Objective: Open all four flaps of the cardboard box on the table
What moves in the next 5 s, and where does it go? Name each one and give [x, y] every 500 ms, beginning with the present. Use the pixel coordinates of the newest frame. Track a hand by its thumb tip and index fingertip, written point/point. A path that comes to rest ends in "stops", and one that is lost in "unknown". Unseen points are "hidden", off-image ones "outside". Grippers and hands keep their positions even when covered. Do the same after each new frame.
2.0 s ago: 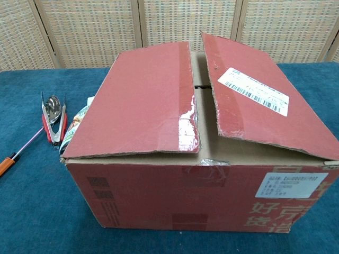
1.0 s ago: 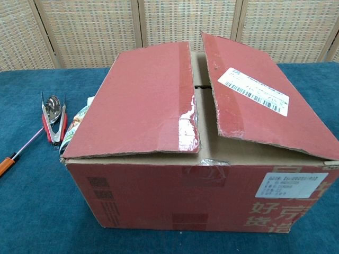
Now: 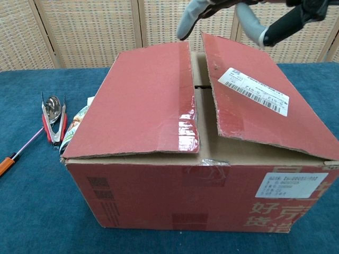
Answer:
right robot hand: [240, 5]/[180, 37] [230, 42]/[180, 69] [238, 46]/[202, 81] [255, 13]/[220, 56] [281, 0]/[242, 26] outside outside outside outside outside outside
left robot hand: outside outside outside outside outside outside outside outside [12, 2]/[53, 0] [19, 28]/[75, 6] [92, 10]/[135, 25]

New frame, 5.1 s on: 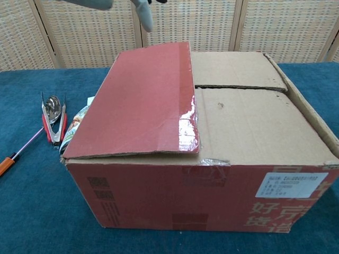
left robot hand: [110, 4]/[149, 30] [191, 28]/[199, 53] [216, 58]/[215, 75] [210, 73]/[203, 87] [199, 60]/[190, 78] [180, 27]/[172, 51] [159, 0]/[154, 28] outside [0, 0]/[24, 5] [29, 20]/[64, 6] [84, 57]/[122, 8]

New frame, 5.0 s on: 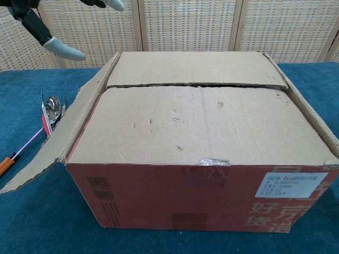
left robot hand: [84, 57]/[122, 8] [119, 80]/[151, 32] [127, 88]/[155, 41] [130, 88]/[156, 41] [127, 60]/[152, 21] [123, 22]/[147, 0] [132, 7]/[156, 0] [142, 11]/[162, 0] [133, 1]/[150, 0] [133, 5]/[139, 0] [134, 28]/[128, 46]

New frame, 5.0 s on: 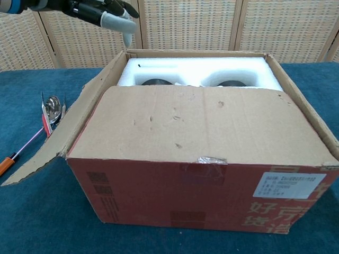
left robot hand: [134, 28]/[128, 46] [150, 59]/[141, 71] [157, 81]/[149, 84] [159, 74]/[150, 81] [149, 28]/[145, 56] [137, 6]/[138, 35] [127, 1]/[129, 15] outside [48, 0]/[77, 40] [33, 7]/[62, 86] [22, 5]/[67, 93]

